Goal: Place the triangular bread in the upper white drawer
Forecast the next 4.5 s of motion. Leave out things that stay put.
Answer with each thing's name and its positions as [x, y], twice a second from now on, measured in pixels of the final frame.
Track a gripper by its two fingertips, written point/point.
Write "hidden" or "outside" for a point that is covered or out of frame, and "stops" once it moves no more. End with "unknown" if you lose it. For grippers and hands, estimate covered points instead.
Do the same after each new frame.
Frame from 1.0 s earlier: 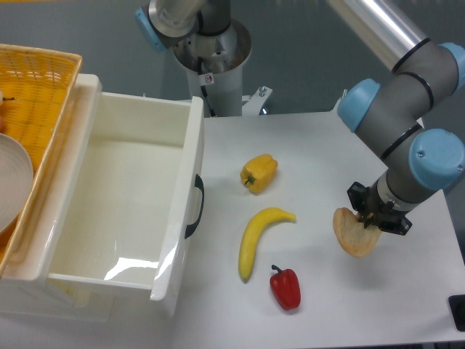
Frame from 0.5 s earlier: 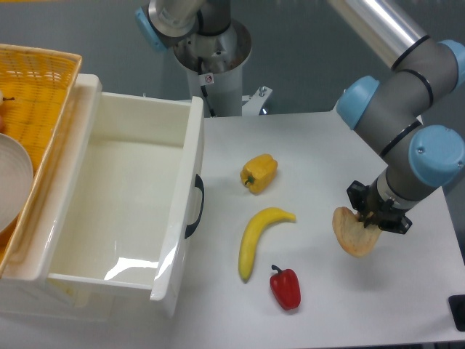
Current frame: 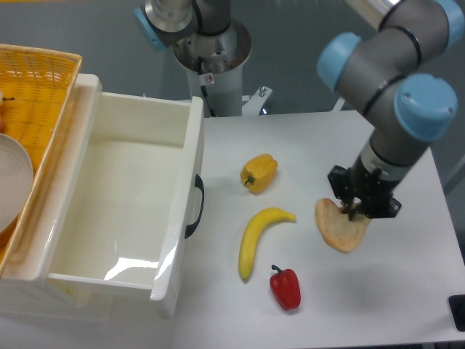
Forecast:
triangular bread slice: [341, 225] [294, 210] [244, 200] [199, 195] [154, 191] [155, 194] [160, 189] stops
gripper: [348, 213]/[348, 213] [301, 199]/[301, 199] [245, 185]/[245, 185] [175, 183]/[175, 183] [150, 180]/[150, 180] [155, 193]/[140, 178] [159, 203]/[132, 175] [203, 201]/[166, 172] [282, 211]/[238, 188] [348, 221]/[309, 196]

